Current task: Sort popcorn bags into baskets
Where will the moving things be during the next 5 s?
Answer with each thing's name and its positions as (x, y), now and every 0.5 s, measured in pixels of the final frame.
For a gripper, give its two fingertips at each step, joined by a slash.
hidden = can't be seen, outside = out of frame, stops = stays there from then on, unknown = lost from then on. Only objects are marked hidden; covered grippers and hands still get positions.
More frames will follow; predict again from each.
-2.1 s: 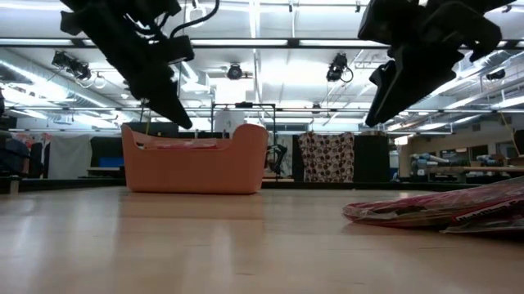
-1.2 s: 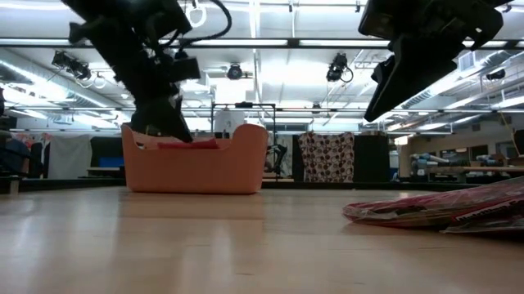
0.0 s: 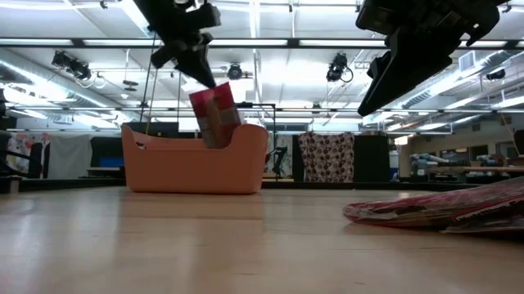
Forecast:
red popcorn bag: (216, 117) (178, 133) (195, 128) (219, 108) (226, 111) (231, 114) (230, 121) (218, 135) hidden hidden hidden
robot's left gripper: (213, 88)/(213, 88) (180, 108)/(179, 108) (200, 99)/(200, 99) (224, 68)/(224, 68) (231, 62)/(231, 62) (243, 75)/(243, 75) (221, 96)/(221, 96) (193, 115)/(192, 116) (190, 117)/(188, 118) (198, 113)/(189, 117) (221, 90)/(217, 85)
robot's right gripper: (369, 107)/(361, 114) (369, 107)/(361, 114) (369, 107)/(361, 114) (366, 105)/(358, 112) (359, 93)/(352, 104) (355, 89)/(347, 99) (355, 89)/(347, 99) (354, 87)/(346, 97) (354, 88)/(346, 97) (357, 91)/(348, 100) (448, 110)/(421, 119)

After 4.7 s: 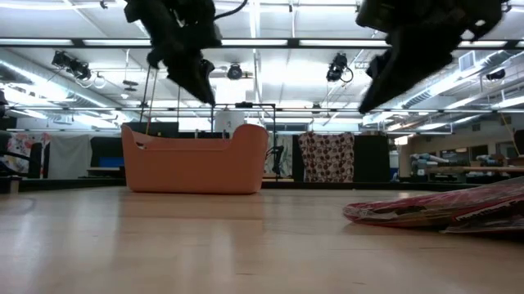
red popcorn bag: (446, 205) (445, 205) (443, 204) (441, 204) (420, 187) (405, 133) (383, 115) (360, 108) (344, 98) (306, 70) (252, 73)
red popcorn bag: (495, 216) (495, 216) (494, 216) (493, 216) (480, 210) stops
robot's left gripper: (213, 103)/(208, 103) (227, 82)/(223, 75) (226, 79)/(221, 72) (227, 78)/(222, 72) (236, 88)/(228, 81) (268, 110)/(260, 109) (289, 99)/(283, 95) (309, 100)/(303, 95) (307, 99)/(306, 99) (284, 70)/(284, 70) (232, 70)/(231, 70)
robot's right gripper: (369, 105)/(359, 112) (471, 100)/(439, 106) outside/(483, 159) outside/(491, 190) (477, 189)/(475, 189) (426, 105)/(426, 105) (393, 81)/(393, 81) (372, 78)/(372, 79) (348, 59)/(348, 61) (373, 40)/(370, 51) (366, 39)/(364, 48)

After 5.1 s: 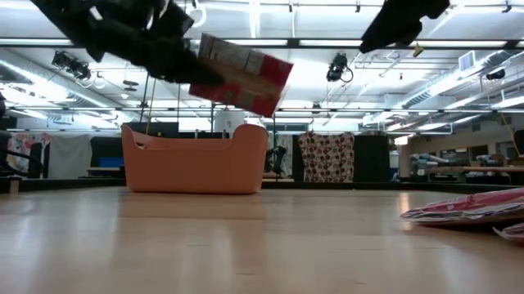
red popcorn bag: (242, 75) (216, 109) (201, 130) hidden hidden hidden hidden hidden hidden hidden hidden
red popcorn bag: (478, 207) (478, 207) (478, 207) (478, 207) (479, 207) (479, 207) (473, 205) (464, 199) (446, 161) (405, 128) (382, 128)
red popcorn bag: (517, 233) (517, 233) (517, 233) (517, 233) (517, 233) (517, 233) (511, 229) (498, 225) (493, 220) stops
robot's left gripper: (226, 81)/(225, 81) (206, 113)/(206, 113) (197, 129)/(198, 129) (207, 106)/(206, 102) (209, 101)/(207, 96) (206, 105)/(204, 101) (204, 109)/(202, 105) (203, 107)/(201, 102) (211, 96)/(206, 93) (237, 110)/(226, 104) (289, 117)/(283, 112)
robot's right gripper: (364, 42)/(361, 51) (359, 46)/(356, 55) (356, 46)/(354, 54) (372, 53)/(366, 63) (520, 130)/(478, 135) outside outside outside (479, 138)/(478, 138) (394, 79)/(394, 79) (358, 85)/(358, 85)

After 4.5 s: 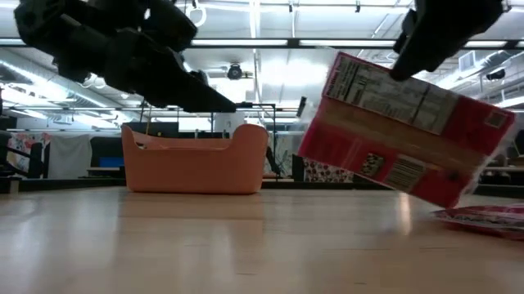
red popcorn bag: (405, 128) (382, 128) (359, 127) (327, 110) (284, 69) (254, 87) (227, 108) (204, 134) (196, 145) stops
robot's left gripper: (237, 110)/(226, 104) (289, 117)/(283, 112) (301, 127)/(299, 126) (281, 102)/(281, 102) (249, 68)/(248, 68) (225, 89)/(225, 89) (206, 106)/(206, 106) (191, 130)/(193, 129) (209, 114)/(206, 110) (229, 82)/(226, 75) (229, 83)/(226, 77)
robot's right gripper: (394, 79)/(394, 79) (358, 85)/(358, 85) (343, 76)/(343, 76) (363, 50)/(361, 60) (379, 49)/(377, 57) (383, 60)/(380, 66) (383, 57)/(380, 64) (380, 54)/(377, 61) outside/(498, 132) outside outside

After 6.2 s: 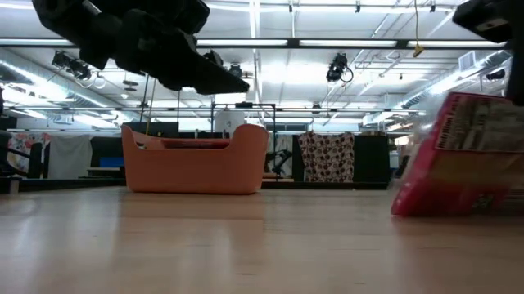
red popcorn bag: (483, 158) (455, 164) (439, 205) (439, 204) (439, 204) (437, 202) (422, 191) (363, 152) (332, 140) (298, 100) (265, 60)
robot's left gripper: (248, 89)/(238, 84) (289, 123)/(279, 121) (328, 133)/(327, 138) (323, 143)/(321, 150) (321, 147)/(320, 151) (320, 149)/(318, 155) (324, 144)/(315, 157) (325, 143)/(313, 157) (321, 150)/(309, 162) (313, 155)/(312, 156) (259, 81)/(259, 82)
robot's right gripper: (520, 104)/(519, 104) (445, 121)/(445, 121) (394, 117)/(394, 117) (474, 169)/(457, 164) outside outside/(512, 200) (522, 199)/(522, 198) (437, 133)/(437, 133) (392, 109)/(391, 110) (387, 92)/(385, 94) (426, 99)/(424, 98)

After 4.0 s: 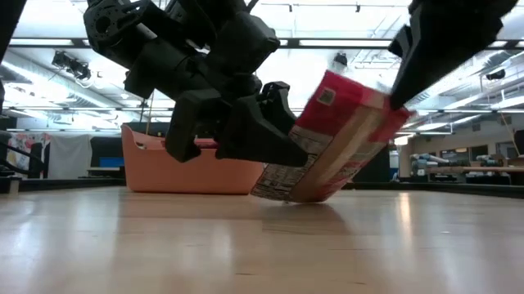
red popcorn bag: (332, 140) (298, 100) (265, 60) (226, 87) (207, 129) (203, 137) stops
red popcorn bag: hidden hidden hidden hidden hidden hidden hidden (362, 196) (349, 194) (341, 193) (336, 176)
robot's left gripper: (321, 150)/(309, 162) (313, 155)/(312, 156) (259, 81)/(259, 82) (217, 101)/(218, 103) (214, 129)/(216, 136) (240, 99)/(240, 107) (255, 93)/(248, 94) (278, 112)/(273, 113) (299, 160)/(295, 170) (307, 181)/(303, 198) (301, 181)/(301, 181)
robot's right gripper: (392, 109)/(391, 110) (387, 92)/(385, 94) (426, 99)/(424, 98) (434, 93)/(430, 93) (481, 97)/(470, 98) outside outside (379, 155)/(379, 155) (377, 164)/(371, 156) (370, 168)/(364, 157) (368, 159)/(361, 150)

